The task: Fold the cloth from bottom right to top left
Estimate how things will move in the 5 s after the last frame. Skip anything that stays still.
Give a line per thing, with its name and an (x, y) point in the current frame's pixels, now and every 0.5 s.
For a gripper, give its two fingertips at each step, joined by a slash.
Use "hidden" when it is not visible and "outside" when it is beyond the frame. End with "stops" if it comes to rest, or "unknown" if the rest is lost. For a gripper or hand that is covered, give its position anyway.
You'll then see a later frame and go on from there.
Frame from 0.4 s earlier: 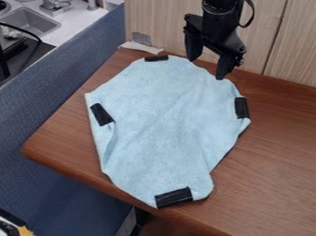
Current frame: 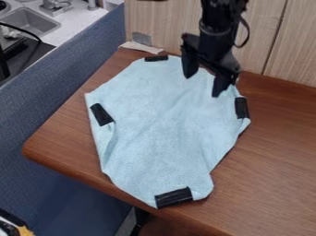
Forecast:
light blue cloth with black tape: (165, 126) (165, 126) (165, 126) (165, 126) (168, 130) (170, 133) (172, 122) (174, 109) (173, 106) stops
black robot gripper: (188, 78)/(215, 97) (181, 122)/(204, 151) (175, 167)/(193, 205) (171, 193)/(185, 231) (173, 203)/(184, 230) (175, 202)/(182, 210) (188, 166)/(194, 170) (201, 113)/(207, 116) (194, 101)/(200, 103) (183, 101)/(189, 103) (174, 94)/(189, 102)

